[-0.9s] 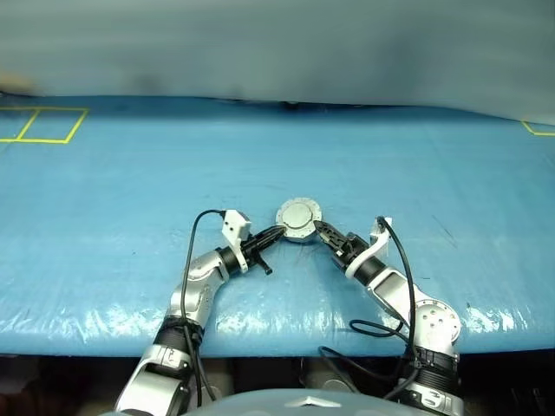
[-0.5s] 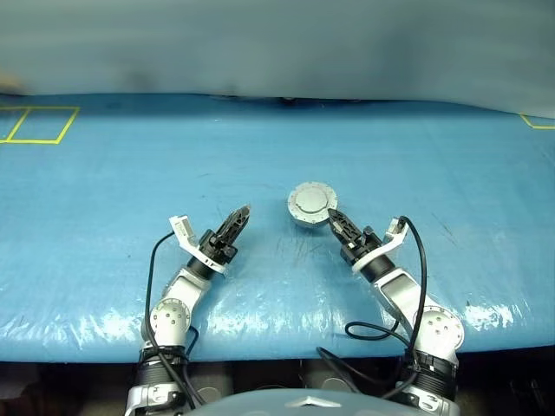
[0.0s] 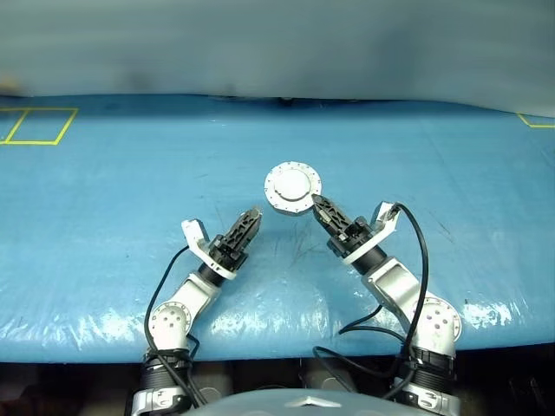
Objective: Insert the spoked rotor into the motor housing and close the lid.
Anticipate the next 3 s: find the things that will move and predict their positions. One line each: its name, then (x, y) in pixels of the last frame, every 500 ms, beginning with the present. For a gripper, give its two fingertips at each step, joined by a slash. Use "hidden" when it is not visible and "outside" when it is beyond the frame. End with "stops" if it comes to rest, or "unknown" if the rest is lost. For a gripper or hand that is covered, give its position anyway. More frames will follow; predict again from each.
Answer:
round silver motor housing: (292, 188) (279, 200) (265, 212) (247, 209) (232, 202) (223, 196) (215, 189)
left gripper: (258, 208)/(260, 213) (261, 208)/(261, 215) (263, 208)/(262, 216) (248, 202)/(247, 211) (225, 193)/(231, 200) (204, 185)/(219, 187) (183, 176)/(207, 174)
right gripper: (313, 205)/(312, 195) (300, 214)/(299, 205) (288, 223)/(286, 215) (296, 214)/(294, 206) (307, 201)/(312, 195) (316, 193)/(328, 190) (324, 185)/(344, 185)

